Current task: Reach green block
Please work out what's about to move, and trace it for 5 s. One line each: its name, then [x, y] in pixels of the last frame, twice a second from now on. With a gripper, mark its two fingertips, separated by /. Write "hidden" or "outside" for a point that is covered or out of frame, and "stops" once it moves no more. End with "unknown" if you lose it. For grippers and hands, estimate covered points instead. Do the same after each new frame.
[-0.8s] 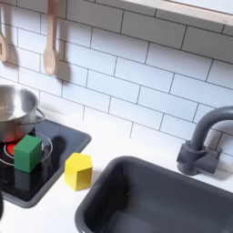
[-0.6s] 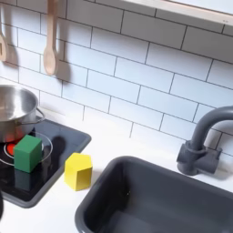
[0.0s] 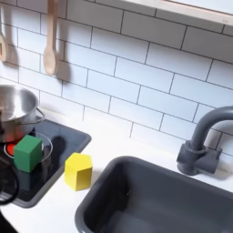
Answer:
gripper: outside outside outside/[1, 217] outside/[18, 189] outside/[29, 168] outside/[27, 153] outside/[26, 142] outside/[18, 136] outside/[22, 138] outside/[26, 142] [6, 136]/[34, 145]

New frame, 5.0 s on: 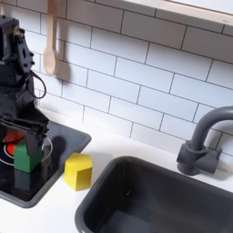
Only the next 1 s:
gripper: [6, 136]/[34, 145] [12, 143]/[40, 152] [14, 151]/[41, 159]

